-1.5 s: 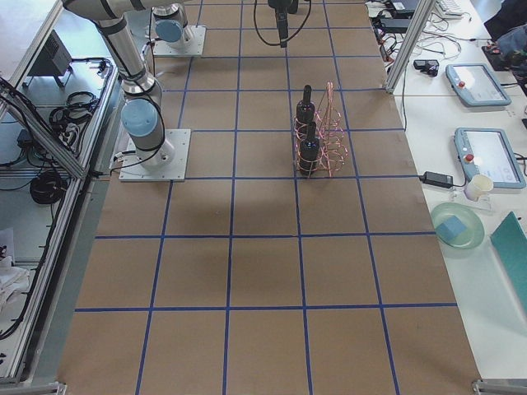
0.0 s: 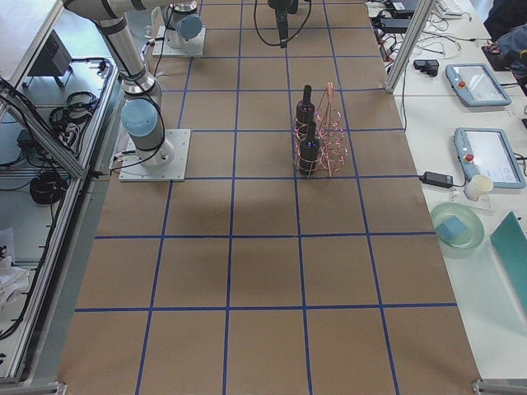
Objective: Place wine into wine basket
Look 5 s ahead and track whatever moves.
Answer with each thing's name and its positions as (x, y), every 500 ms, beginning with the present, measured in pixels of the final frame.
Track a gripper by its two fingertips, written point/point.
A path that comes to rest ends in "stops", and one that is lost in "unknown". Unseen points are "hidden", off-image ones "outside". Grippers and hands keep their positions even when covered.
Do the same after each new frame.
dark wine bottle: hidden hidden hidden hidden hidden hidden hidden hidden hidden (289, 3) (278, 19)
robot's left gripper: outside outside outside outside outside outside outside outside outside outside outside/(285, 2)

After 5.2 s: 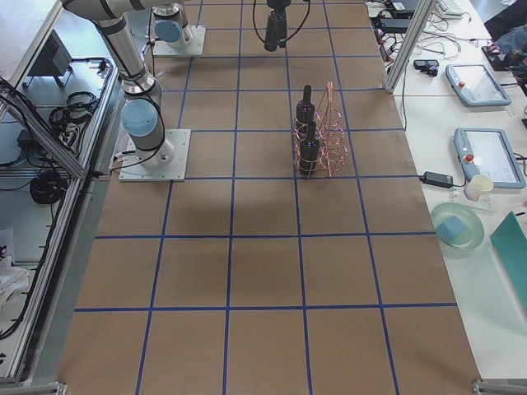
dark wine bottle: (273, 27) (267, 37) (261, 41) (257, 43) (256, 43) (254, 43) (252, 44) (250, 45) stops
robot's left gripper: (278, 6)/(280, 9) (268, 18)/(271, 22) (259, 25)/(262, 28) (260, 24)/(262, 28) (257, 25)/(259, 29) (256, 26)/(258, 30) (255, 27)/(256, 31) (253, 26)/(256, 33) (254, 20)/(258, 31) (262, 3)/(267, 14) outside

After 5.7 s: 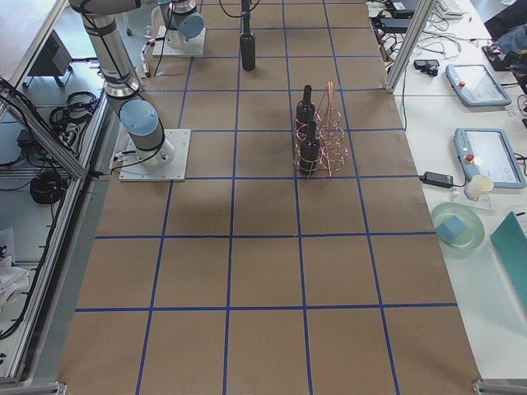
dark wine bottle: (247, 45) (247, 45) (247, 45) (248, 44) (249, 44) (256, 55) (266, 70) (276, 83) (289, 91) (302, 99) (312, 107)
robot's right gripper: (250, 8)/(249, 21) (242, 10)/(238, 22) (245, 18)/(242, 30) (245, 23)/(243, 31) (246, 23)/(244, 28) (250, 20)/(248, 24) (261, 32)/(260, 36) (271, 59)/(271, 64) (288, 70)/(288, 76) (305, 75)/(306, 82) (309, 84)/(310, 90)

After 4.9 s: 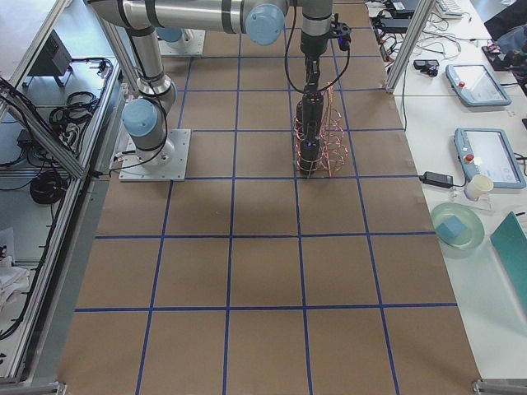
dark wine bottle: (312, 105) (311, 115) (311, 125) (310, 130) stops
robot's right gripper: (309, 83)/(310, 89) (308, 87)/(309, 93) (306, 95)/(307, 101) (308, 103)/(309, 110) (308, 91)/(313, 103) (295, 52)/(301, 69) (285, 28)/(285, 46) stops

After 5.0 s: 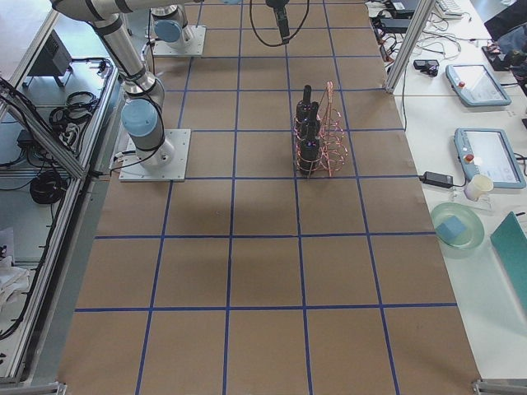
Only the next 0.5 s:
robot's right gripper: (282, 27)/(286, 44) (269, 36)/(272, 52)

